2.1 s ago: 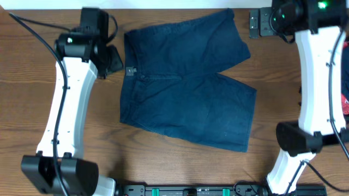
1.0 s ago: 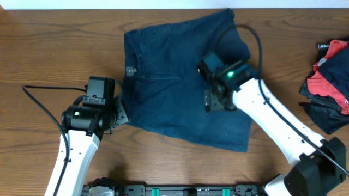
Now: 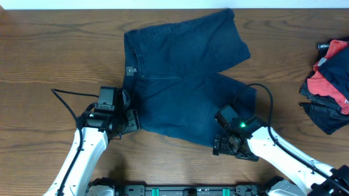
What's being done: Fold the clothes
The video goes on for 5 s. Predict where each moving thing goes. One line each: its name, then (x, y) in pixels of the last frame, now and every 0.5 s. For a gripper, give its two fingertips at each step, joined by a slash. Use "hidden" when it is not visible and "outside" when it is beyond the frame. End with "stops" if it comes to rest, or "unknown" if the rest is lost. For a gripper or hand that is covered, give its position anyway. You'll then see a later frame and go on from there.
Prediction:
dark blue shorts: (186, 82) (186, 82) (186, 82) (186, 82) (186, 82) (186, 82) (186, 83) (185, 86) (179, 97) (179, 96) (180, 88)
robot's left gripper: (122, 126)/(139, 121) (122, 125)/(140, 121) (122, 124)/(140, 120) (122, 124)/(140, 120) (122, 124)/(139, 120) (119, 130)/(137, 125) (124, 122)/(137, 117) (131, 128)/(132, 128) (131, 147)/(132, 147) (131, 143)/(131, 142) (131, 128)/(132, 128)
robot's right gripper: (219, 151)/(246, 155) (226, 160)/(252, 171) (226, 139)/(246, 157) (235, 131)/(251, 152) (242, 137)/(249, 145) (242, 137)/(248, 143) (242, 139)/(246, 142) (243, 141)/(243, 141) (245, 147)/(245, 147) (244, 135)/(244, 135) (249, 112)/(249, 112)

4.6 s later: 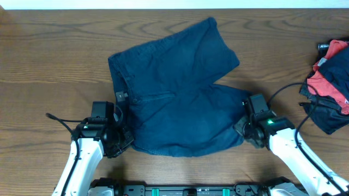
dark blue shorts: (179, 96) (180, 86) (180, 77) (182, 72) (192, 85) (193, 83) (190, 78) (189, 75) (184, 74) (181, 73) (179, 73)
robot's left gripper: (131, 143)/(131, 142) (131, 126)/(132, 125) (131, 111)/(132, 111) (128, 106)/(129, 105) (142, 121)/(142, 120) (140, 120)/(141, 120) (130, 104)/(131, 104) (128, 91)/(129, 91) (122, 87)/(123, 86) (120, 85)/(120, 85) (117, 86)/(118, 85)
robot's right gripper: (244, 130)/(244, 130) (251, 110)/(251, 110) (260, 99)/(260, 99) (270, 89)/(270, 89) (287, 95)/(287, 95) (286, 98)/(286, 98) (267, 75)/(267, 75) (262, 58)/(262, 58) (250, 64)/(250, 64) (246, 56)/(246, 56) (239, 61)/(239, 61)

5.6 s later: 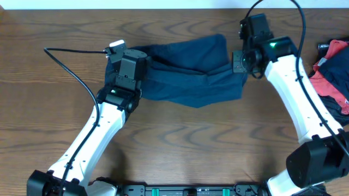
dark blue shorts: (178, 71) (182, 71) (182, 71) (183, 71) (184, 70) (183, 68) (182, 66) stops
robot's left gripper: (124, 64)/(124, 64) (124, 70)/(124, 70) (121, 71)/(122, 70) (122, 64)/(123, 63) (124, 60)/(124, 60) (124, 58)/(125, 58) (121, 50)/(129, 48) (115, 55)/(138, 48) (109, 55)/(133, 48) (109, 65)/(126, 58) (110, 63)/(130, 55)
robot's right gripper: (245, 65)/(245, 65) (255, 74)/(255, 74) (252, 74)/(252, 74) (251, 75)/(251, 75) (246, 78)/(246, 78) (243, 66)/(243, 66) (234, 50)/(239, 50) (222, 49)/(247, 53) (216, 60)/(242, 62) (201, 69)/(227, 68) (199, 71)/(225, 69)

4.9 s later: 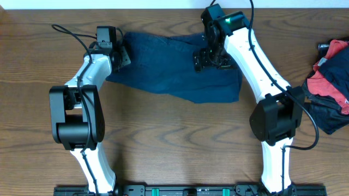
dark blue shorts: (180, 65) (180, 65) (180, 65) (177, 65) (172, 67) (171, 69) (171, 69) (171, 69) (172, 70) (172, 75) (174, 76)
robot's left gripper: (113, 62)/(126, 57) (109, 61)/(130, 53) (118, 62)/(122, 61) (114, 53)/(115, 53) (108, 63)/(108, 63) (100, 75)/(121, 64) (102, 68)/(125, 57) (120, 67)/(120, 67) (123, 83)/(123, 83) (125, 95)/(125, 95) (127, 97)/(127, 97)
robot's right gripper: (199, 70)/(225, 69) (200, 74)/(227, 72) (201, 76)/(228, 73) (201, 75)/(227, 72) (201, 74)/(227, 72) (199, 66)/(224, 62) (210, 78)/(216, 77) (205, 84)/(208, 84) (207, 86)/(208, 86) (209, 89)/(209, 89) (207, 84)/(207, 84)

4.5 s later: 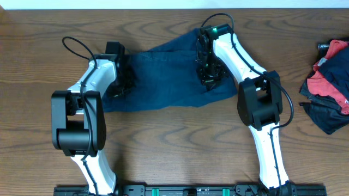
dark blue shorts: (172, 75) (174, 76) (174, 77) (174, 77) (174, 77) (174, 77) (178, 85) (182, 92) (184, 101) (184, 107) (183, 107)
robot's left gripper: (125, 95)/(125, 95) (127, 97)/(127, 97) (127, 97)/(128, 97) (127, 97)/(128, 97) (127, 97)/(128, 97) (127, 97)/(128, 97) (127, 97)/(128, 97) (141, 104)/(142, 104) (136, 127)/(137, 127) (127, 132)/(137, 129) (123, 123)/(138, 117)
robot's right gripper: (209, 89)/(209, 89) (207, 84)/(207, 84) (197, 62)/(197, 62) (204, 46)/(204, 46) (215, 61)/(215, 61) (218, 81)/(218, 81) (214, 84)/(214, 84) (218, 101)/(218, 101) (230, 115)/(230, 115) (218, 108)/(241, 105) (218, 88)/(243, 87)

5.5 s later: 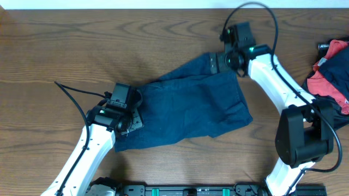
robot's left gripper: (121, 125)/(137, 120) (121, 125)/(137, 120) (121, 126)/(137, 120) (120, 127)/(137, 122) (120, 127)/(137, 122) (118, 115)/(138, 107) (118, 110)/(132, 101) (127, 104)/(127, 103) (118, 114)/(118, 114) (123, 122)/(123, 122) (125, 130)/(126, 129)
robot's right gripper: (212, 62)/(236, 58) (213, 76)/(236, 72) (213, 79)/(233, 75) (218, 78)/(218, 78) (219, 71)/(219, 71) (219, 59)/(219, 59) (215, 63)/(215, 63) (215, 64)/(215, 64) (218, 60)/(218, 60) (217, 57)/(217, 57) (207, 59)/(207, 59)

